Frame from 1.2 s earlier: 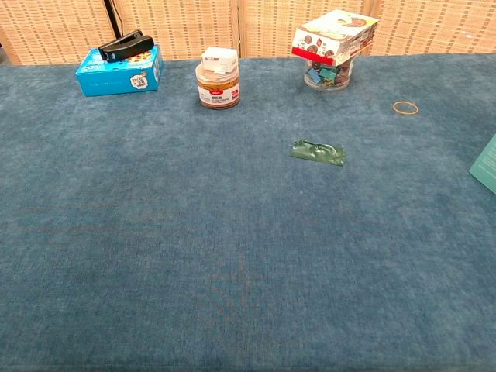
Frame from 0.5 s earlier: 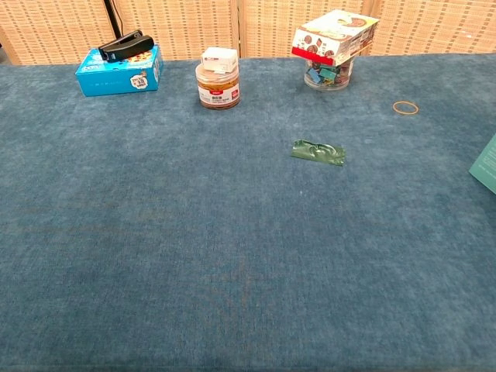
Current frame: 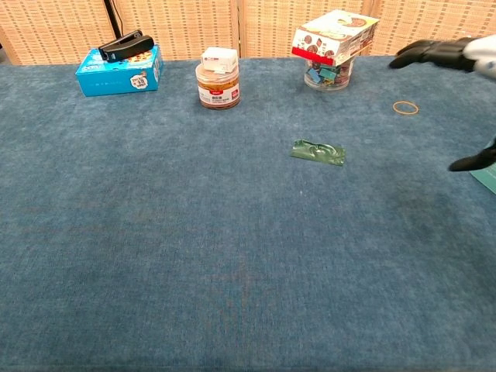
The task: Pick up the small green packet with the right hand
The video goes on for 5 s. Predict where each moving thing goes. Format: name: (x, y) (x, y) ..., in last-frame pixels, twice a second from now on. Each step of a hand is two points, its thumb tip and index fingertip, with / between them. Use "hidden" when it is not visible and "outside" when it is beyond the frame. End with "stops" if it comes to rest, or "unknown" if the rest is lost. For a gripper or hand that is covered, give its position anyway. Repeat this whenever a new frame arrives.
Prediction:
right robot hand: (450, 168)/(391, 66) (373, 169)/(324, 97) (340, 167)/(300, 110) (334, 170)/(294, 116) (339, 169)/(299, 117) (337, 170)/(302, 119) (336, 164)/(301, 112) (335, 151)/(305, 105) (335, 154)/(312, 121) (332, 153)/(317, 133) (331, 152)/(321, 141)

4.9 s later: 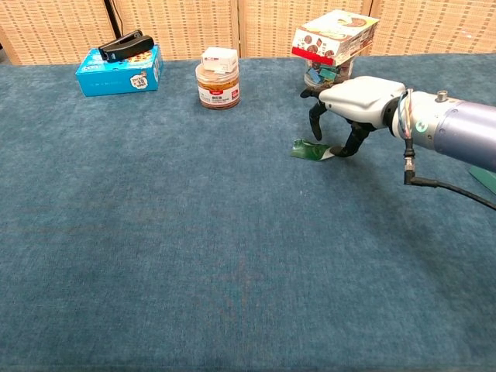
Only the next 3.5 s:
small green packet: (315, 150) (315, 151) (315, 151) (314, 151) (310, 147) (297, 129) (281, 93) (398, 58)
right robot hand: (330, 151)/(319, 139) (331, 154)/(324, 146) (329, 153)/(325, 150) (327, 152)/(326, 149) (317, 145)/(316, 143) (290, 125)/(289, 123) (269, 84)/(267, 81) (382, 37)/(382, 34)

